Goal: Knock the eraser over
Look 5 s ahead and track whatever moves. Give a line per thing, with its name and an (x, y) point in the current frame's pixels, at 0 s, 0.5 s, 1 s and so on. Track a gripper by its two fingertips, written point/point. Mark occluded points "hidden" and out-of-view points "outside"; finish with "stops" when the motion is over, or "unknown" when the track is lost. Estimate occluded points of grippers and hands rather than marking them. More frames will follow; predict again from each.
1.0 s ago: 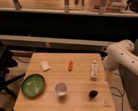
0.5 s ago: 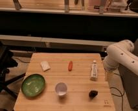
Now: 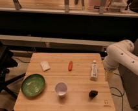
robot's right gripper: (107, 81)/(103, 65) (107, 81)/(103, 65) (107, 81)/(103, 65) (107, 86)/(103, 70) (108, 89)/(103, 73) (108, 92)/(102, 75) (107, 93)/(101, 77) (107, 94)/(100, 78) (106, 95)/(100, 79) (106, 96)/(100, 80) (105, 94)/(101, 84)

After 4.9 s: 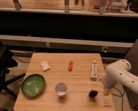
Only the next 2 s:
black and grey eraser: (93, 94) (93, 94) (93, 96) (91, 99) (86, 103)
robot's right gripper: (105, 94)/(100, 83) (103, 91)/(102, 88) (99, 91)/(98, 89) (98, 91)/(97, 90) (100, 92)/(99, 91)

